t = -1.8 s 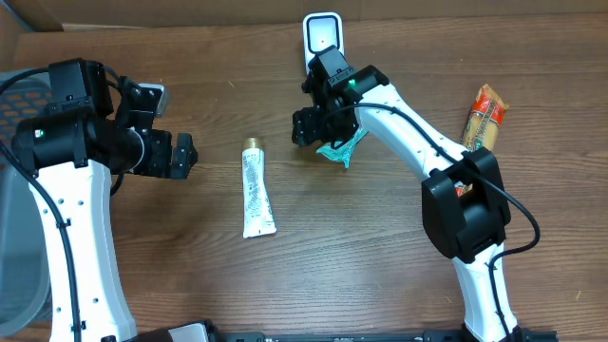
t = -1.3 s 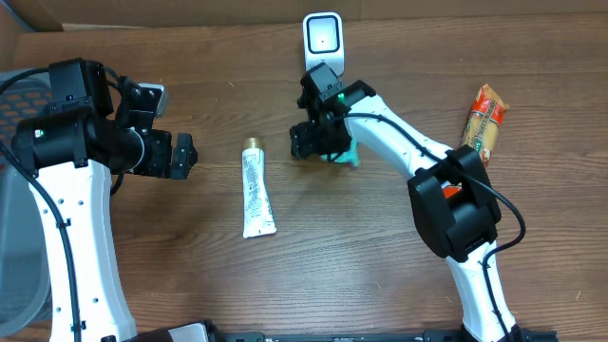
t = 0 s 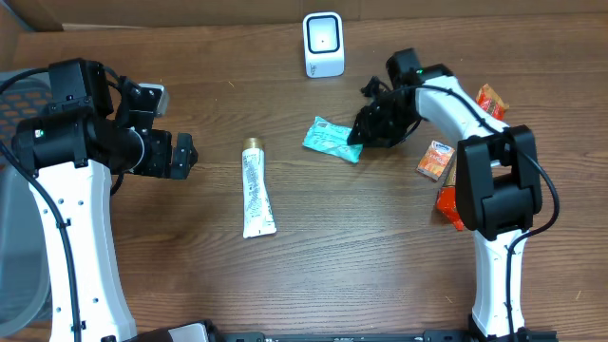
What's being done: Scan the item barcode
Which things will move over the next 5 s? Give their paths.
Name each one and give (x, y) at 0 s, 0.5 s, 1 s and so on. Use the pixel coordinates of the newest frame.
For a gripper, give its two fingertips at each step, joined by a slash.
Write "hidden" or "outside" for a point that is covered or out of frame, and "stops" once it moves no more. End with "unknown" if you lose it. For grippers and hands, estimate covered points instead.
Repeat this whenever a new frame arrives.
teal wipes packet: (333, 140) (325, 141) (332, 131) (332, 120) (339, 120) (344, 122) stops
right gripper: (349, 143)/(352, 139) (343, 147)/(347, 143) (350, 137)/(352, 133) (353, 128)/(355, 124) (360, 128)/(362, 124) (364, 129)/(366, 125) stops

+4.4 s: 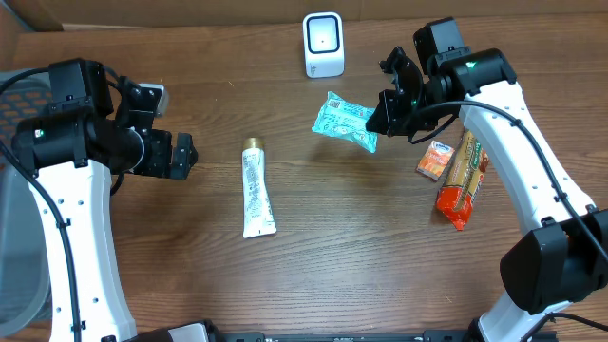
teal wipes packet: (345, 123) (346, 123) (345, 103) (335, 19) hidden (342, 10) (345, 11) (338, 13) (413, 51) (465, 121) (502, 159)
right gripper: (366, 129)/(368, 125) (367, 131)/(368, 127) (364, 110)/(366, 106) (342, 20)/(347, 16) (330, 3)/(338, 3) (337, 10)/(345, 8) (341, 12)/(350, 10) (335, 17)/(342, 12) (426, 64)/(430, 58) (483, 123)/(485, 118) (493, 142)/(497, 133)

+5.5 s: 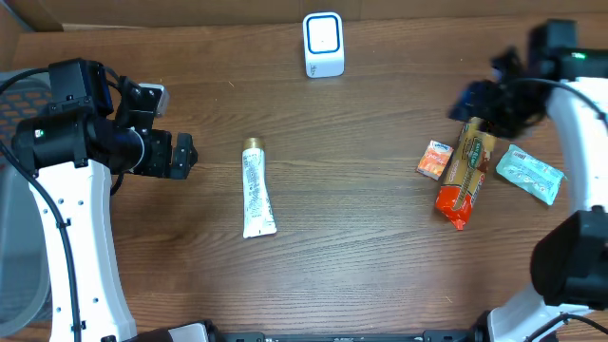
white tube with gold cap: (257, 189) (257, 189) (257, 189) (257, 189) (257, 189) (266, 181) (306, 137) (351, 103) (353, 27) (356, 20) (352, 33)
right gripper: (450, 118)/(462, 101) (327, 164)/(334, 150) (265, 189)/(269, 179) (255, 197)/(260, 189) (252, 203)/(258, 196) (263, 198)/(266, 193) (303, 154)/(306, 149) (345, 127)/(346, 123) (350, 46)/(353, 40) (353, 26)/(360, 23) (353, 38)/(361, 36)

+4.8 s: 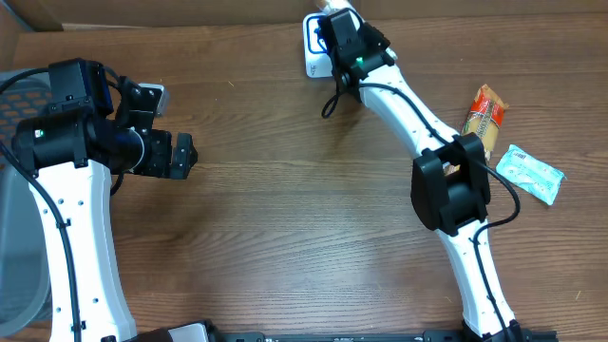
teal wipes packet: (530, 174) (530, 174) (530, 174) (530, 174) (530, 174) (541, 180) (546, 183) stops
white tube with gold cap: (357, 28) (344, 41) (350, 23) (504, 87) (488, 158) (496, 173) (499, 179) stops
right gripper: (355, 32)/(363, 29) (350, 48)/(357, 45) (350, 27)/(357, 24) (495, 106)/(500, 101) (484, 173)/(488, 168) (455, 127)/(468, 119) (423, 97)/(430, 90) (421, 69)/(422, 61) (467, 68)/(512, 63) (474, 138)/(539, 136) (449, 187)/(505, 182)

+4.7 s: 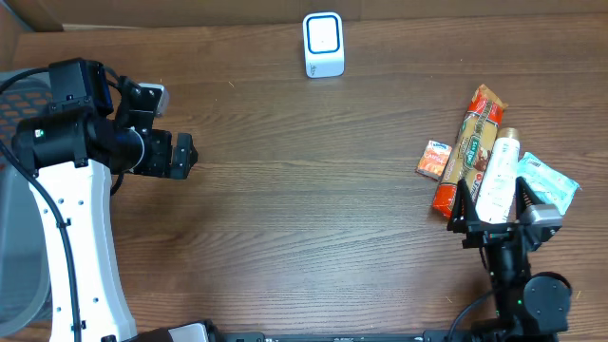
left gripper: (196, 152)/(194, 161) (196, 152)/(194, 161) (196, 152)/(194, 161) (196, 152)/(194, 161) (181, 114)/(182, 123) (149, 145)/(201, 153) (179, 176)/(244, 196) (197, 187)/(253, 209) stops
right gripper: (462, 180)/(521, 177) (441, 192)/(495, 185) (437, 195)/(489, 187) stops

